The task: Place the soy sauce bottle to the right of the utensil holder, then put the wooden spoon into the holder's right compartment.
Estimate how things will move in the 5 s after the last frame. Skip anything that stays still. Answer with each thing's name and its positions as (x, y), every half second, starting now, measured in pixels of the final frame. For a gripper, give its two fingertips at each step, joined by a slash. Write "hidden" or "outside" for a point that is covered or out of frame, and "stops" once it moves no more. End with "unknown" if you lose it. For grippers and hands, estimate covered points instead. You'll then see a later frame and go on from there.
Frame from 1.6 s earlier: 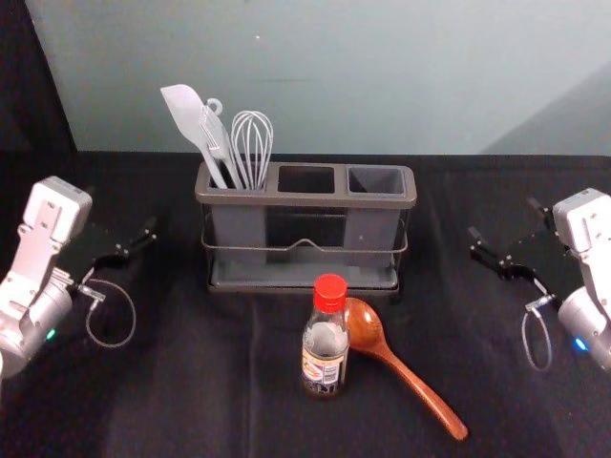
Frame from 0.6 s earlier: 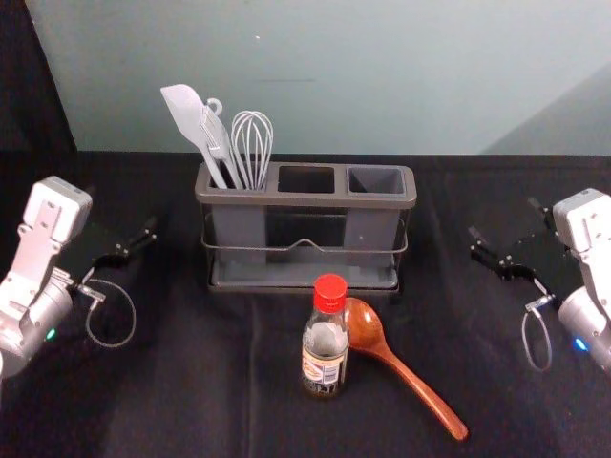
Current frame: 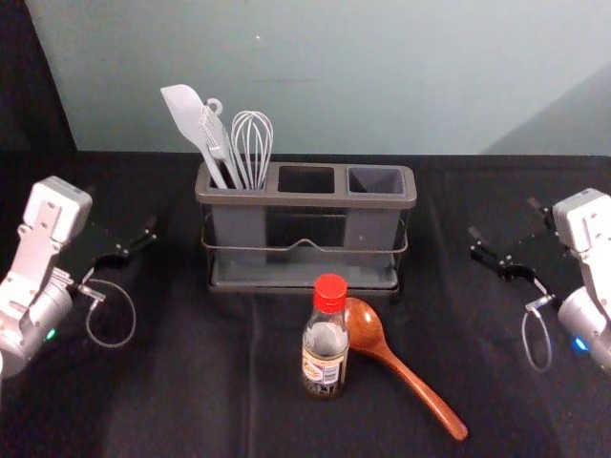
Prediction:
soy sauce bottle with red cap: (326, 339) (326, 339) (326, 339) (326, 339) (326, 339) (326, 339) (326, 339) (326, 339) (326, 339) (327, 338) (335, 331)
robot's right gripper: (478, 234)/(532, 205) (478, 234)/(532, 205) (478, 234)/(532, 205) (488, 238)/(543, 206) (500, 288)/(552, 250) (465, 334)/(514, 285) (408, 356)/(455, 300) (340, 353)/(386, 297) (305, 336)/(353, 283) (297, 324)/(346, 272) (303, 315)/(341, 276)

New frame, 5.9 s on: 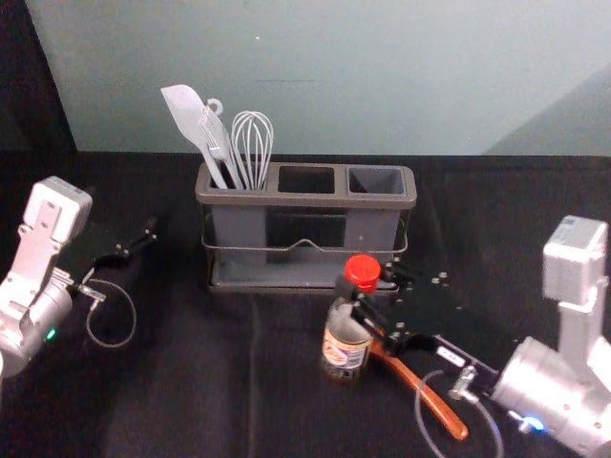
soy sauce bottle with red cap: (350, 321) (420, 300) (443, 260) (434, 246) (434, 238) (431, 231) stops
robot's right gripper: (348, 282)/(367, 262) (424, 257)/(441, 240) (442, 219)/(460, 206) (433, 203)/(452, 192) (434, 194)/(453, 184) (431, 186)/(450, 177) (432, 179)/(458, 169) (438, 168)/(487, 148) (434, 203)/(485, 174) (399, 264)/(450, 226) (372, 305)/(421, 262)

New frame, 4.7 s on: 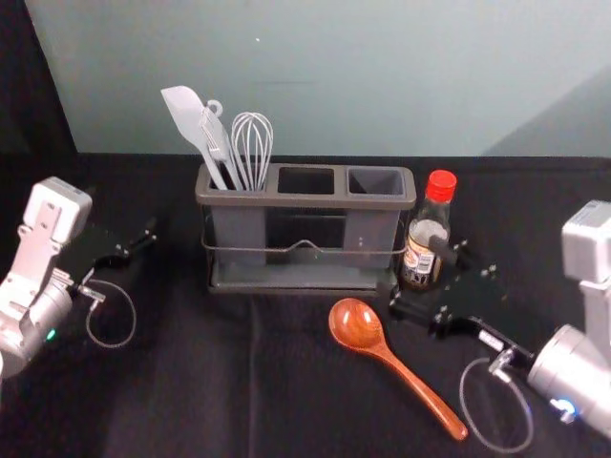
robot's right gripper: (384, 287)/(434, 245) (373, 304)/(422, 261) (373, 303)/(422, 260) (375, 333)/(424, 285) (382, 342)/(431, 297) (354, 336)/(403, 299) (343, 338)/(393, 303) (337, 345)/(387, 310) (334, 344)/(383, 310) (331, 344)/(380, 311) (334, 344)/(378, 315)

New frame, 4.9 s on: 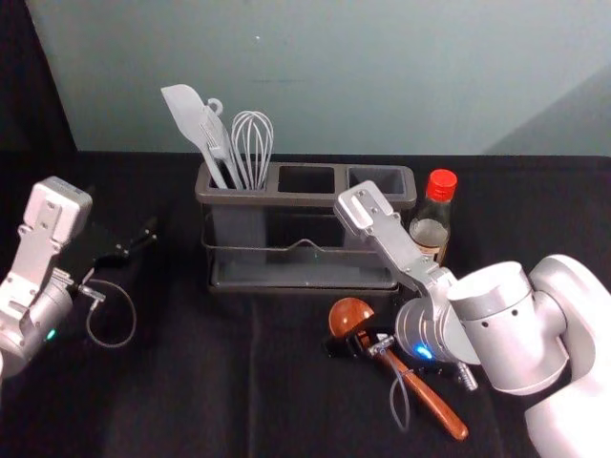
wooden spoon: (390, 360) (391, 357) (408, 337) (420, 280) (437, 239) (442, 231) (448, 201) (432, 125) (388, 74) (372, 59) (376, 52)
robot's right gripper: (333, 344)/(379, 313) (339, 337)/(381, 310) (354, 315)/(397, 286) (370, 250)/(415, 223) (404, 193)/(452, 170) (405, 194)/(454, 172) (410, 181)/(459, 158) (407, 71)/(456, 50) (347, 24)/(388, 10) (342, 15)/(385, 3) (347, 9)/outside

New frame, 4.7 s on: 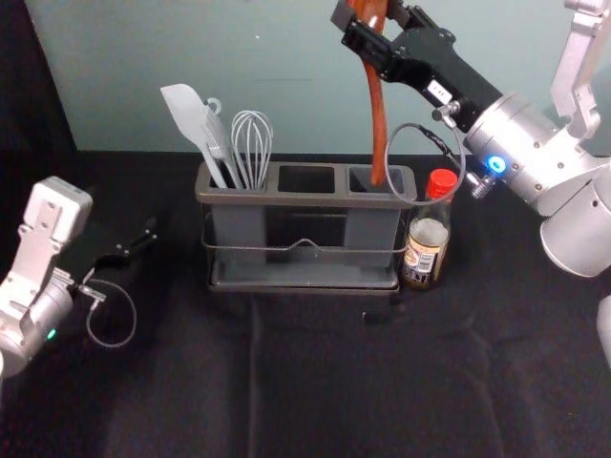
wooden spoon: (374, 55) (377, 51) (379, 57) (377, 74) (377, 100) (379, 126) (379, 150) (373, 165) (362, 185) stops
robot's right gripper: (344, 14)/(387, 3) (350, 7)/outside (356, 4)/outside (350, 36)/(396, 20) (349, 61)/(394, 42) (350, 91)/(394, 71) (350, 114)/(393, 94) (347, 120)/(395, 98) (358, 90)/(413, 68) (425, 35)/(495, 10) (492, 39)/(573, 14)

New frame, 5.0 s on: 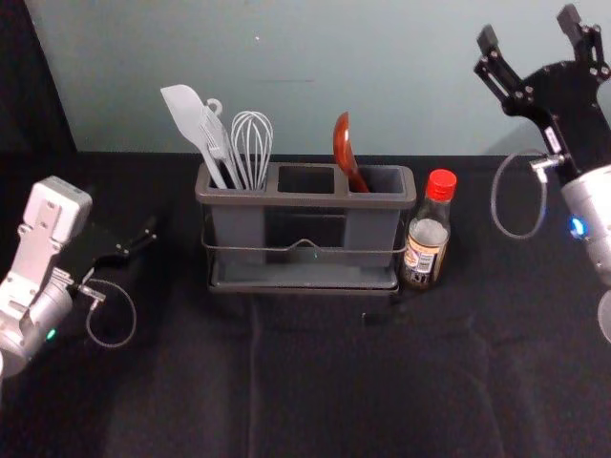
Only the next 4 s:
robot's right gripper: (492, 39)/(573, 14) (504, 128)/(574, 104) (493, 178)/(555, 156) stops

